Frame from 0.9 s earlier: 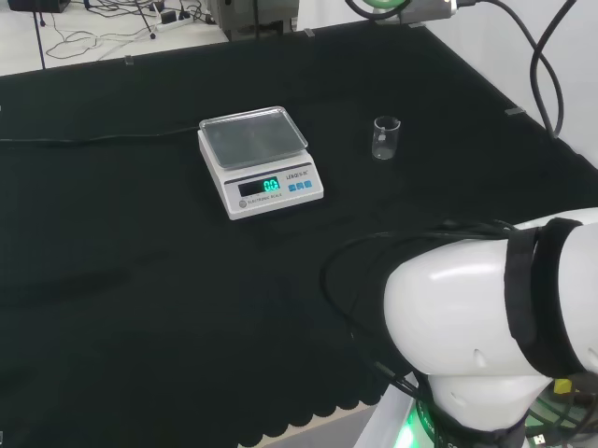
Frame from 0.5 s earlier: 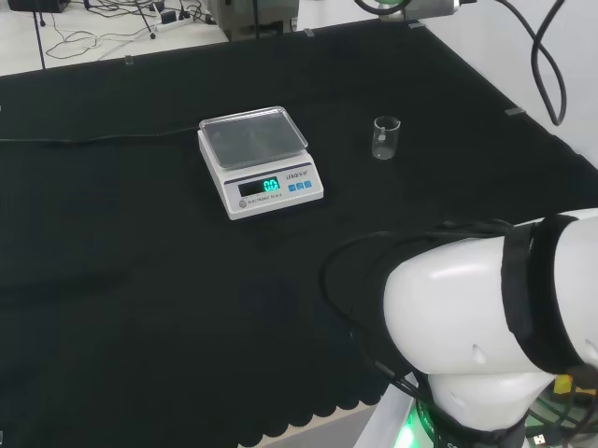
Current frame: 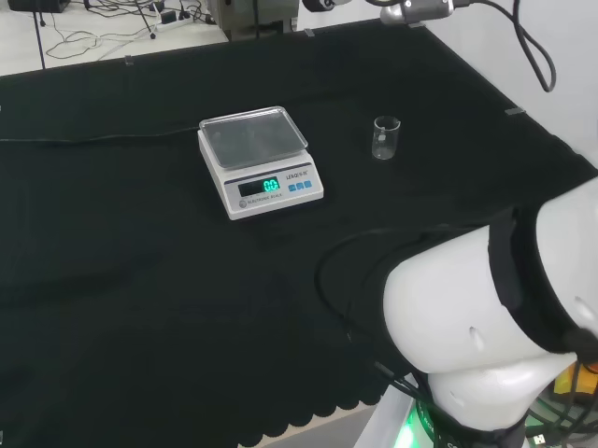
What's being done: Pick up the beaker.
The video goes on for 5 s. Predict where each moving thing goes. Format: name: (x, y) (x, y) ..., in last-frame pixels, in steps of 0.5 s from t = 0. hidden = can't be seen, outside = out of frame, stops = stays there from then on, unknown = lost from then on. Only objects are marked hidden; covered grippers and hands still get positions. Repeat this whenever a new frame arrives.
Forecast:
robot's hand: outside (327, 6) (340, 19) (359, 14) (348, 52) (351, 71) (355, 86) (362, 97) (373, 107) (374, 112) (371, 122)

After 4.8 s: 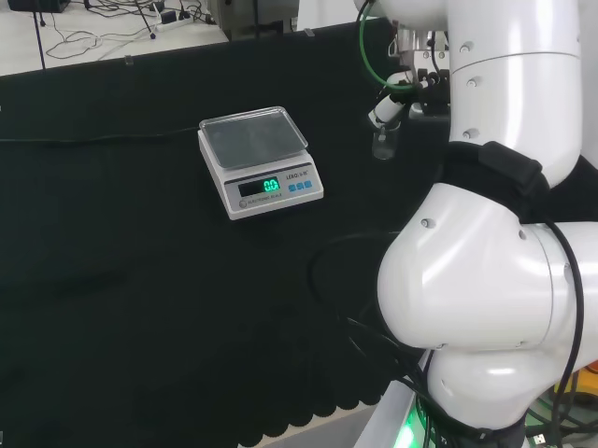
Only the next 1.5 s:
robot's hand: (372, 118) (374, 127) (381, 136) (377, 119)

